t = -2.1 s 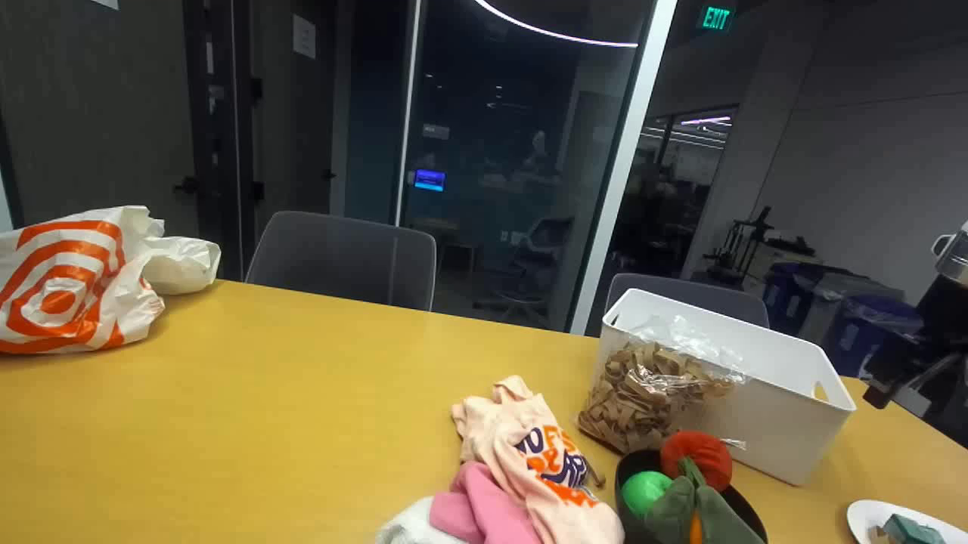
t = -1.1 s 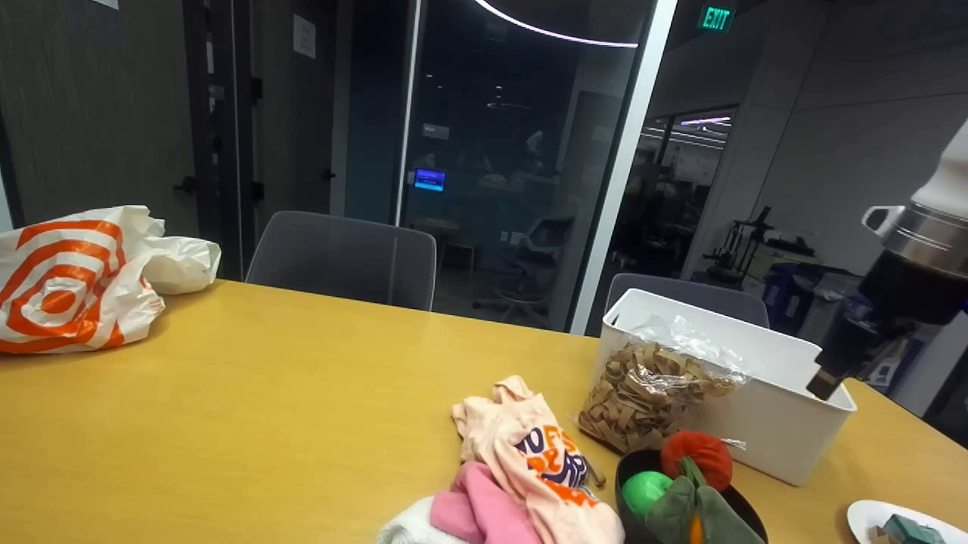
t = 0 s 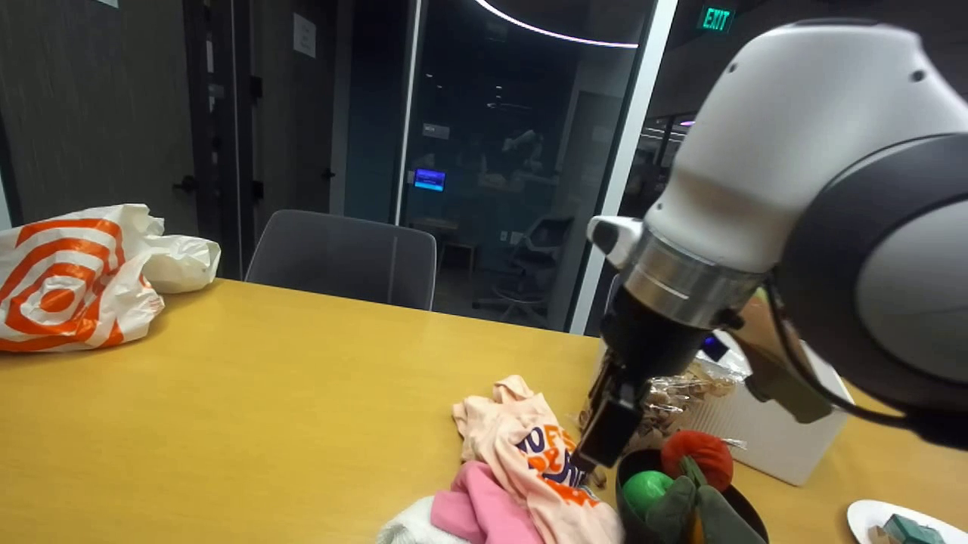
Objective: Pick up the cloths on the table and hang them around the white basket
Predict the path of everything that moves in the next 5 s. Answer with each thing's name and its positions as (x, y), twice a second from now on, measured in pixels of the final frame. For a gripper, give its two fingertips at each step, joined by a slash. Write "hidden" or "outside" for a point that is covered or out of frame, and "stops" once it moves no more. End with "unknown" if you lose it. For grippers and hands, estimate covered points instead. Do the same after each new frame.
peach printed shirt: (535, 465) (535, 465) (535, 465) (535, 465) (535, 465) (536, 466) (537, 467) (538, 468) (538, 467) (536, 456) (530, 422)
pink cloth: (484, 511) (484, 511) (484, 511) (484, 511) (484, 511) (484, 511) (486, 511) (487, 511) (487, 510) (488, 501) (485, 470)
white towel: (423, 523) (423, 523) (423, 523) (423, 523) (423, 523) (424, 523) (424, 523) (425, 523) (426, 521) (430, 512) (436, 489)
gripper: (597, 400)/(581, 462) (564, 418)/(547, 480) (529, 420)/(499, 472) (502, 395)/(456, 424) (514, 395)/(461, 412) (523, 401)/(467, 417) (535, 423)/(480, 439) (520, 443)/(495, 448) (507, 438)/(503, 439) (502, 393)/(497, 393) (506, 324)/(502, 322)

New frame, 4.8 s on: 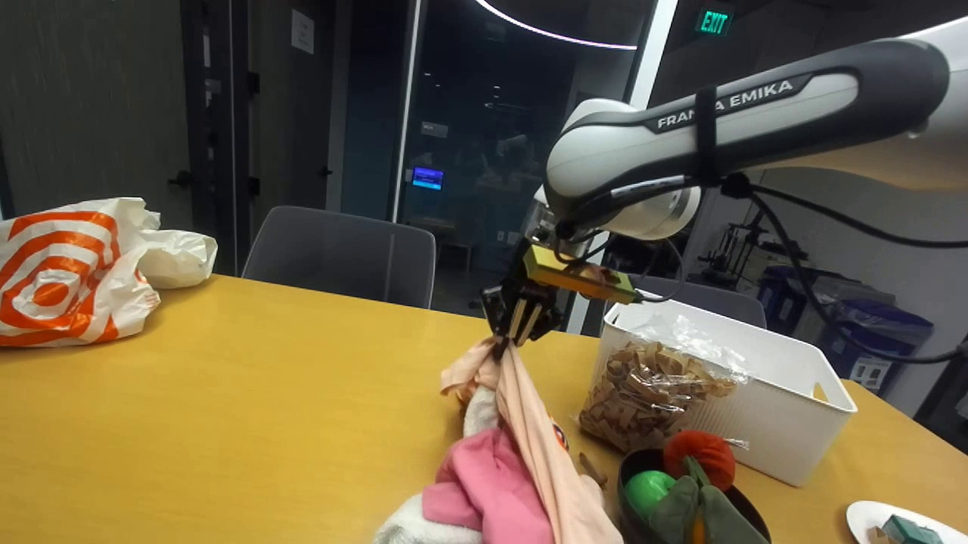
peach printed shirt: (532, 443) (525, 390) (519, 412) (517, 419) (517, 421) (517, 423) (517, 423) (518, 421) (518, 408) (512, 366) (544, 336)
pink cloth: (489, 490) (479, 440) (478, 456) (478, 461) (478, 461) (478, 461) (478, 461) (478, 460) (478, 456) (477, 451) (479, 447)
white towel: (434, 500) (440, 472) (435, 481) (434, 484) (434, 484) (434, 484) (434, 484) (434, 484) (435, 482) (443, 472) (446, 470)
gripper: (505, 357)/(498, 356) (517, 283)/(512, 280) (546, 258)/(541, 255) (535, 330)/(506, 323) (522, 366)/(477, 369) (519, 371)/(479, 378) (515, 381)/(501, 384) (508, 383)/(504, 383) (508, 345)/(504, 344) (523, 287)/(520, 286) (546, 257)/(543, 256)

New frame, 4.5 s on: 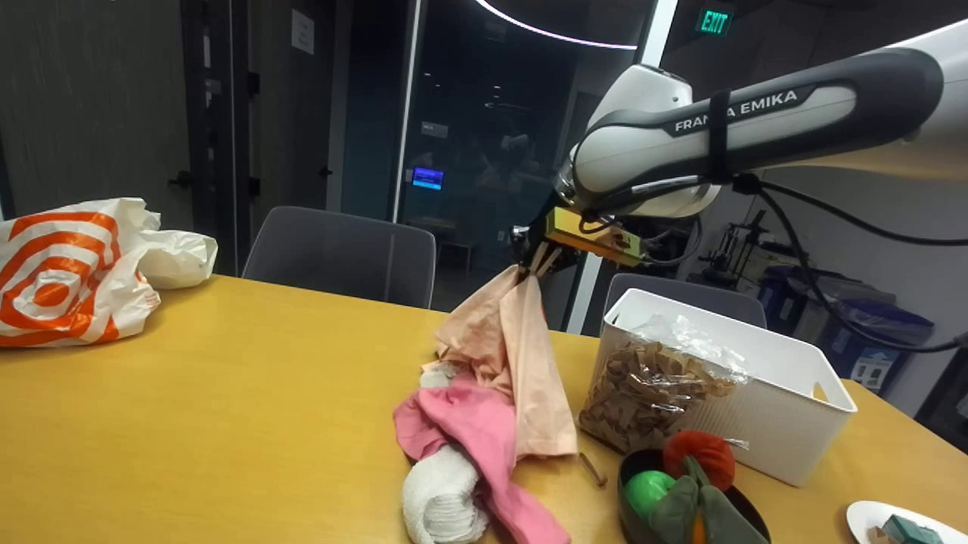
peach printed shirt: (511, 363) (546, 334) (581, 306) (600, 304) (597, 323) stops
gripper: (524, 284)/(521, 283) (548, 256)/(545, 255) (604, 225)/(601, 224) (656, 222)/(653, 221) (665, 272)/(661, 272) (678, 288)/(649, 284) (632, 285)/(584, 279) (573, 332)/(522, 330) (543, 382)/(492, 392) (551, 429)/(510, 461) (528, 433)/(491, 466)

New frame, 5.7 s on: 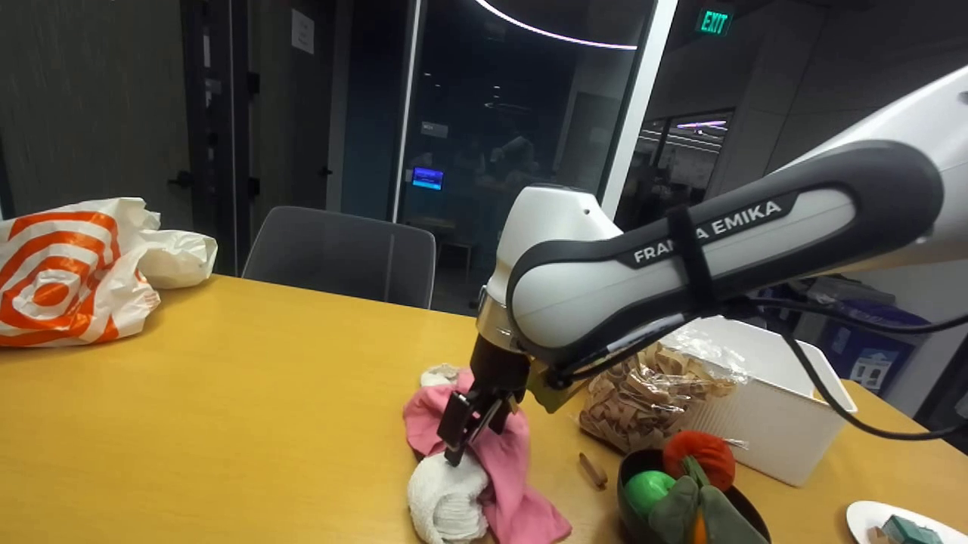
pink cloth: (486, 449) (484, 449) (482, 450) (482, 450) (482, 450) (482, 452) (480, 436) (478, 419) (479, 390) (504, 330) (559, 287)
white towel: (446, 471) (446, 472) (444, 471) (444, 471) (443, 470) (443, 470) (443, 466) (443, 462) (444, 450) (448, 435) (451, 434)
gripper: (493, 431)/(453, 460) (481, 447)/(460, 463) (471, 449)/(468, 451) (478, 443)/(465, 453) (474, 423)/(437, 441) (458, 421)/(429, 433) (444, 425)/(440, 427) (447, 407)/(445, 407) (464, 329)/(462, 330) (509, 251)/(507, 250) (583, 193)/(582, 191)

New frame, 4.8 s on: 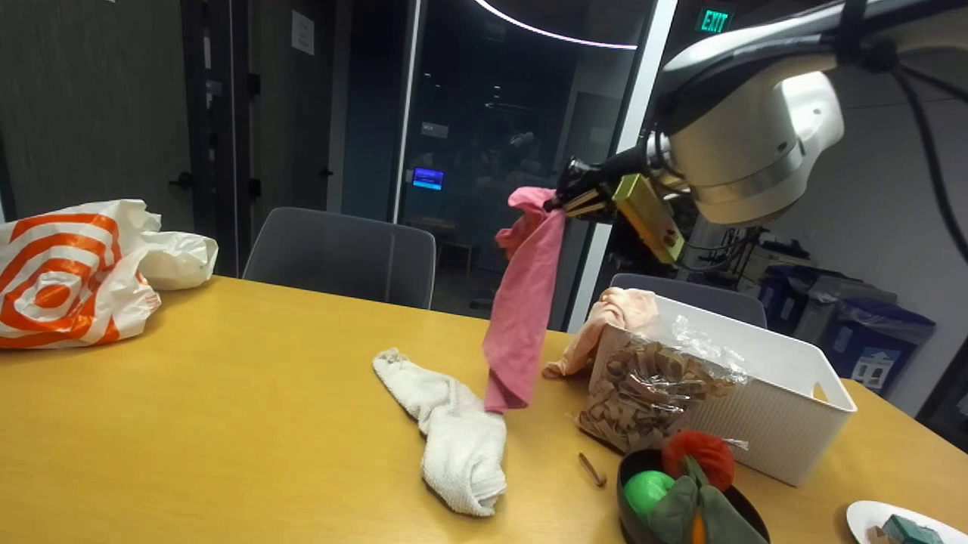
pink cloth: (523, 295) (612, 275) (696, 257) (756, 278) (755, 302) (728, 327) (729, 331) (725, 328) stops
gripper: (549, 210)/(548, 209) (643, 184)/(642, 182) (747, 185)/(747, 183) (794, 217)/(793, 215) (779, 240)/(778, 238) (743, 274)/(742, 272) (755, 273)/(752, 267) (757, 275)/(749, 246) (723, 240)/(716, 200) (672, 207)/(667, 165) (610, 201)/(600, 155)

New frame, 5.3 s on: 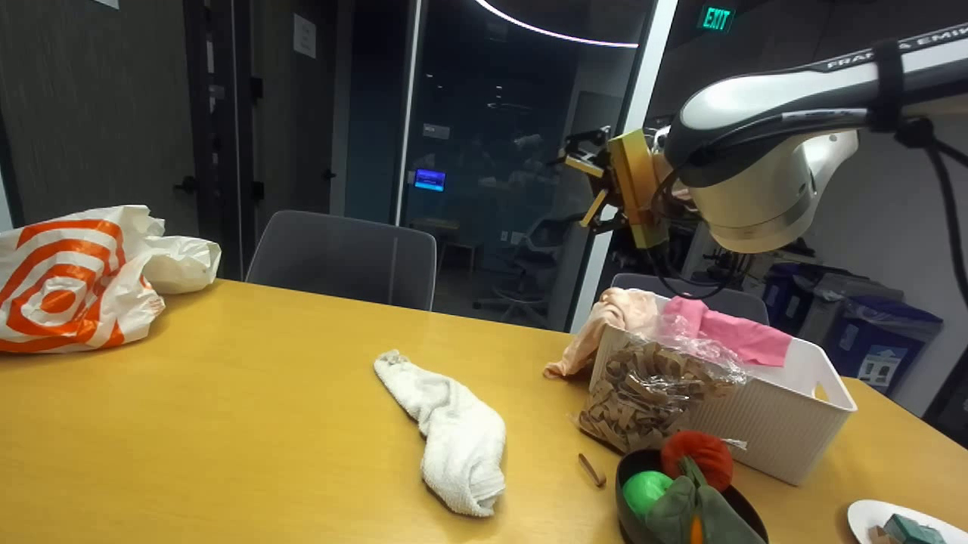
white towel: (451, 434) (451, 434) (451, 434) (451, 435) (447, 437) (443, 440) (446, 454) (443, 459) (440, 462) (428, 436) (420, 387)
gripper: (567, 217)/(550, 166) (541, 300)/(506, 256) (541, 376)/(492, 355) (546, 423)/(496, 430) (531, 432)/(489, 464) (503, 427)/(456, 455) (517, 466)/(467, 499) (504, 489)/(462, 514) (477, 482)/(466, 488) (446, 436)/(444, 436) (439, 347)/(436, 347)

